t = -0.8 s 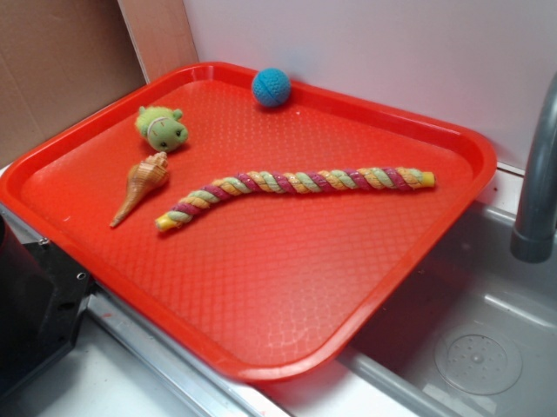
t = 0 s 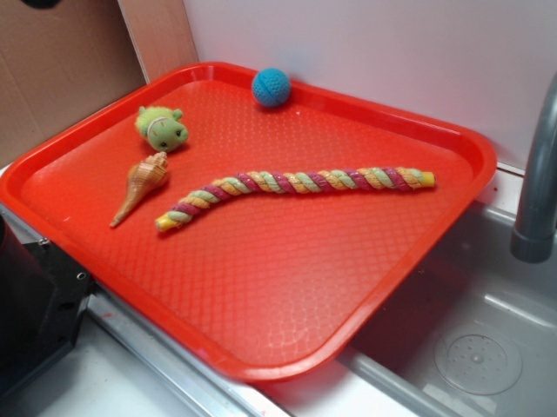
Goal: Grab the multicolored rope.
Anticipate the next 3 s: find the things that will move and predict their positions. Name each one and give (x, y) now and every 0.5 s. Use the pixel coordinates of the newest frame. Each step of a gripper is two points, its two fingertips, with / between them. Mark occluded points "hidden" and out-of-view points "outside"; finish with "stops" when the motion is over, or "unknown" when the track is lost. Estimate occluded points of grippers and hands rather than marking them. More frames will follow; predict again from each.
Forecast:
multicolored twisted rope: (292, 183) (292, 183) (292, 183) (292, 183) (293, 181) (277, 159) (233, 85)
robot's right gripper: outside (131, 2)/(140, 41) (230, 78)/(235, 120) (271, 155)/(272, 198) (280, 177)/(280, 204) (262, 173)/(264, 187) (206, 77)/(224, 87)

